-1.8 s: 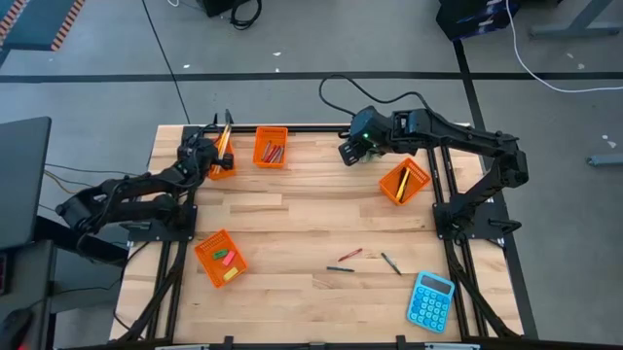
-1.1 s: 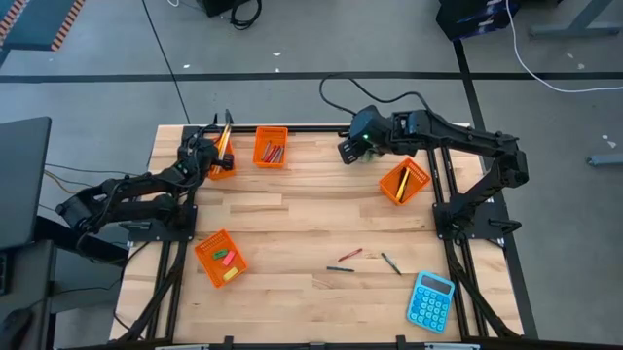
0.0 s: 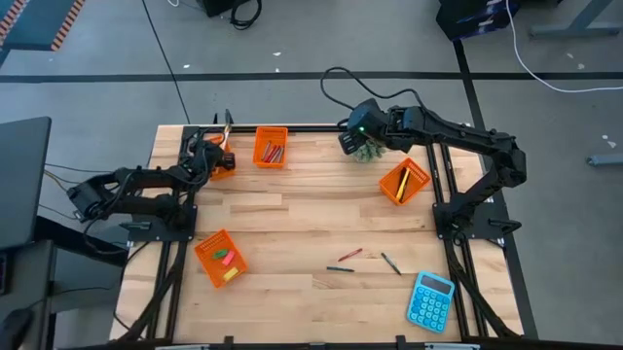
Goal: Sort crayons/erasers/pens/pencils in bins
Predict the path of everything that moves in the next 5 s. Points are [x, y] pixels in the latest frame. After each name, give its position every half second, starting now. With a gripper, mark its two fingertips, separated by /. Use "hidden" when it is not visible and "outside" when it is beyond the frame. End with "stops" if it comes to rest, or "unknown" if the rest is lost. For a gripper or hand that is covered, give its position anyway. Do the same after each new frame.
red crayon: [350, 255] [350, 255] [350, 255] [350, 255] [350, 255] [350, 255] [350, 255] [350, 255] [338, 245] [326, 236] [314, 227]
white pencil: [222, 148] [221, 149] [211, 160] [211, 160] [211, 159] [211, 159] hidden hidden hidden hidden hidden
robot's left gripper: [213, 154]/[216, 154] [215, 152]/[222, 152] [208, 143]/[221, 144] [215, 122]/[227, 124] [218, 120]/[228, 124] [244, 138]/[248, 146] [250, 160]/[252, 168] [252, 168]/[254, 174] [253, 164]/[255, 170] [261, 162]/[264, 168] [264, 169]/[266, 175]
robot's right gripper: [353, 129]/[365, 123] [352, 134]/[363, 126] [347, 134]/[357, 126] [347, 161]/[357, 156] [348, 192]/[357, 186] [350, 216]/[355, 206] [361, 254]/[360, 241] [354, 252]/[354, 240] [353, 265]/[353, 253] [355, 263]/[354, 251] [330, 241]/[330, 229]

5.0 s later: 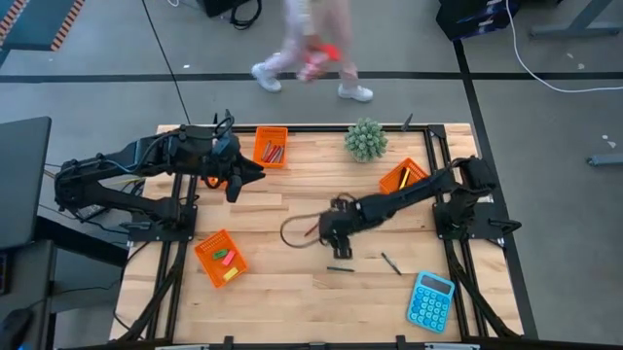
red crayon: [314, 227] [309, 221] hidden hidden hidden hidden hidden [301, 208] [302, 207] [302, 205] [293, 169]
robot's left gripper: [264, 169]/[266, 175] [264, 165]/[266, 170] [260, 165]/[262, 170] [261, 165]/[263, 169] [261, 164]/[263, 169] [261, 164]/[263, 169] [261, 165]/[263, 169] [261, 166]/[263, 170] [261, 166]/[263, 170] [261, 165]/[262, 169] [249, 141]/[251, 144]
robot's right gripper: [330, 241]/[330, 229] [313, 224]/[312, 211] [314, 228]/[312, 216] [314, 226]/[312, 215] [313, 224]/[311, 213] [308, 219]/[306, 207] [310, 215]/[307, 204] [309, 211]/[308, 206] [308, 210]/[308, 208] [308, 208]/[308, 207] [296, 173]/[297, 171]

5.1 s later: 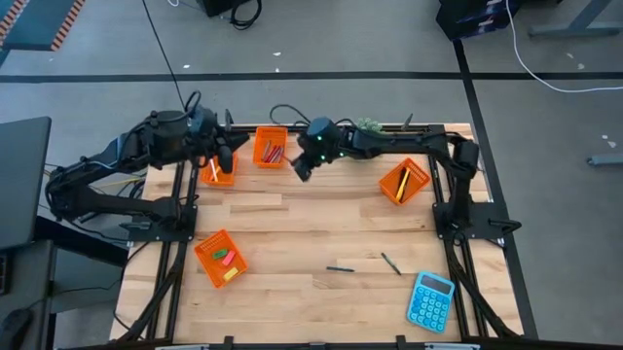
red crayon: [291, 162] [281, 153] [279, 149] [277, 150] stops
robot's left gripper: [248, 135]/[251, 138] [247, 127]/[249, 130] [247, 127]/[250, 129] [250, 127]/[252, 130] [241, 133]/[246, 132] [264, 132]/[270, 127] [264, 138]/[272, 132] [269, 141]/[278, 137] [272, 138]/[280, 134] stops
robot's right gripper: [292, 166]/[293, 165] [281, 157]/[282, 157] [280, 150]/[281, 150] [278, 152]/[279, 153] [275, 156]/[276, 156] [278, 149]/[279, 149] stops

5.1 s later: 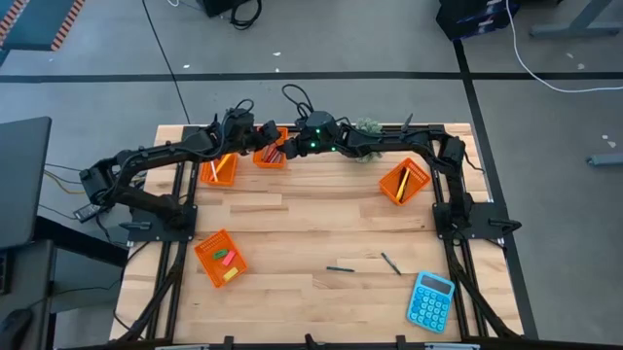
robot's left gripper: [275, 138]/[282, 134] [276, 134]/[277, 133] [267, 132]/[269, 132] [265, 135]/[265, 135] [287, 159]/[287, 160] [300, 202]/[300, 204] [314, 240]/[314, 244] [316, 273]/[315, 279] [333, 271]/[332, 279] [336, 257]/[335, 269] [332, 266]/[330, 276]
robot's right gripper: [277, 148]/[278, 148] [276, 150]/[279, 150] [274, 163]/[277, 162] [279, 179]/[282, 179] [334, 196]/[337, 192] [351, 206]/[354, 201] [371, 241]/[375, 237] [391, 262]/[395, 257] [393, 260]/[396, 255] [381, 253]/[385, 248] [378, 251]/[382, 247]

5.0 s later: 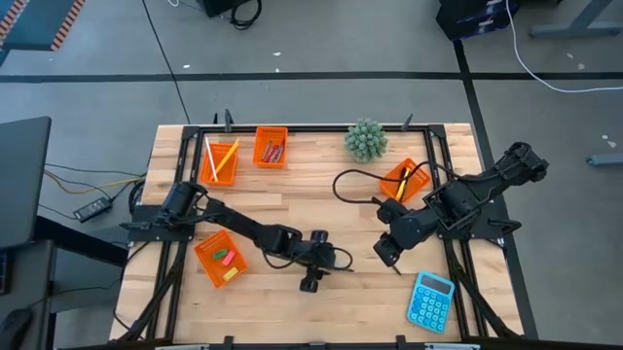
dark blue crayon: [340, 269] [340, 269] [340, 269] [340, 269] [339, 267] [330, 252] [314, 222] [302, 199] [292, 186] [288, 198] [289, 225]
robot's left gripper: [332, 265]/[330, 276] [335, 262]/[333, 273] [336, 264]/[335, 275] [335, 264]/[334, 275] [331, 267]/[331, 269] [327, 254]/[326, 256] [311, 227]/[311, 229] [296, 200]/[297, 202] [286, 175]/[286, 175] [274, 147]/[275, 148] [279, 224]/[278, 225]
robot's right gripper: [378, 251]/[382, 247] [372, 246]/[377, 242] [370, 242]/[375, 238] [370, 242]/[374, 238] [369, 240]/[374, 236] [373, 244]/[377, 240] [384, 241]/[387, 236] [389, 224]/[392, 219] [383, 189]/[387, 183] [382, 174]/[387, 170] [382, 171]/[387, 167]

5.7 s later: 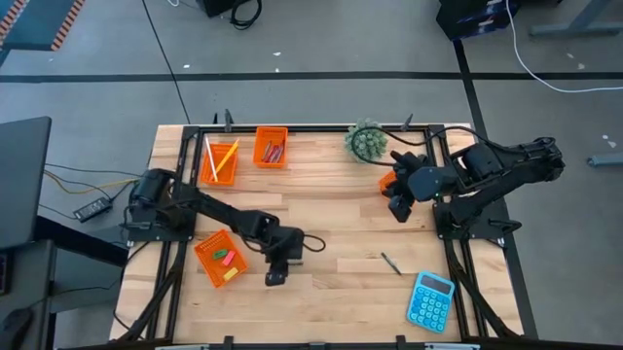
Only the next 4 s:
dark blue crayon: [289, 263] [289, 278] [290, 289] [290, 295] [291, 290] [293, 261] hidden [277, 211] [278, 218]
robot's left gripper: [288, 274]/[288, 277] [291, 266]/[291, 267] [291, 301]/[291, 301] [294, 305]/[294, 305] [294, 295]/[294, 295] [296, 270]/[296, 271] [287, 242]/[287, 244] [277, 203]/[279, 210] [270, 188]/[274, 198]
robot's right gripper: [383, 193]/[386, 188] [385, 204]/[388, 199] [385, 204]/[388, 199] [388, 213]/[391, 207] [390, 216]/[392, 210] [390, 216]/[392, 210] [389, 216]/[392, 210] [385, 194]/[389, 188] [384, 183]/[388, 179]

